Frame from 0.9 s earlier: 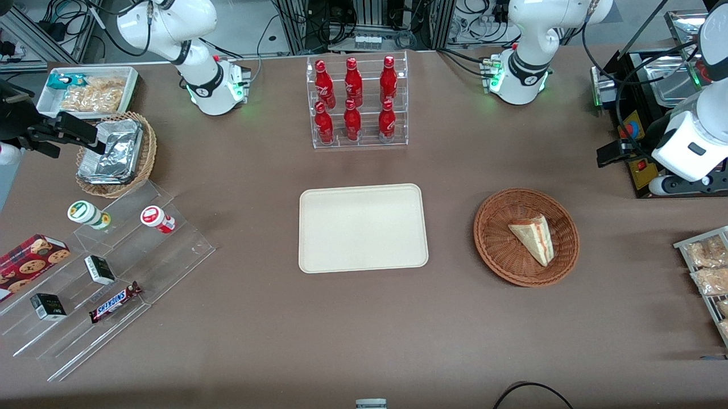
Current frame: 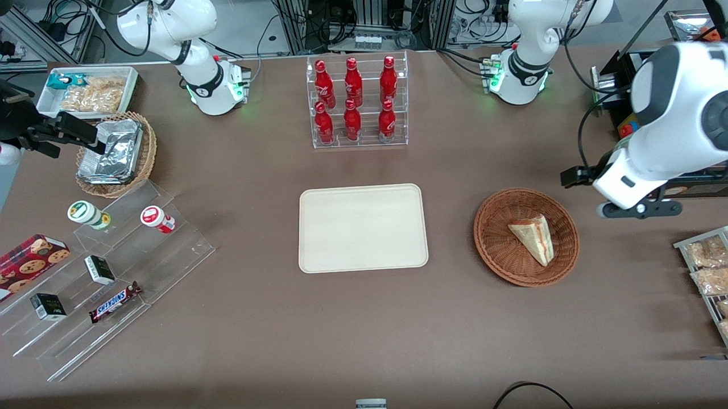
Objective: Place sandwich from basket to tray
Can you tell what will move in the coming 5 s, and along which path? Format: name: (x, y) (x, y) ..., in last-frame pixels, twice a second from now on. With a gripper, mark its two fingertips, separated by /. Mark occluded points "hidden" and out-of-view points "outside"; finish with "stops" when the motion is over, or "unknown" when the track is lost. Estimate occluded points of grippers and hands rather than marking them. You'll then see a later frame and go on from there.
triangular sandwich: (533, 239) (533, 239) (533, 239) (533, 239) (534, 238) (535, 235) (535, 232) (511, 231) (471, 232) (433, 232) (399, 231)
gripper: (568, 184)/(610, 182) (547, 203)/(584, 200) (535, 216)/(566, 206) (530, 226)/(554, 207) (526, 235)/(549, 216) (526, 235)/(541, 223) (535, 228)/(539, 225) (521, 221)/(526, 219) (474, 218)/(479, 217) (422, 215)/(427, 213) (384, 216)/(388, 215)

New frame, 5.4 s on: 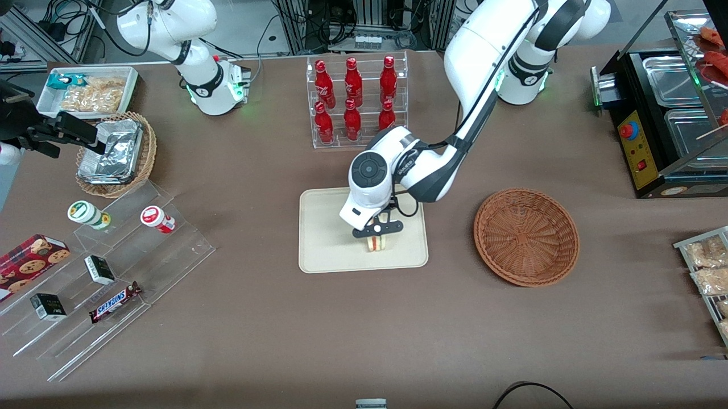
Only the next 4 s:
gripper: (372, 215)/(376, 214) (363, 218)/(370, 217) (351, 218)/(379, 213) (383, 211)/(417, 205) (450, 218)/(485, 207) (492, 206)/(528, 197) (545, 178)/(585, 174) (584, 146)/(629, 144) unknown

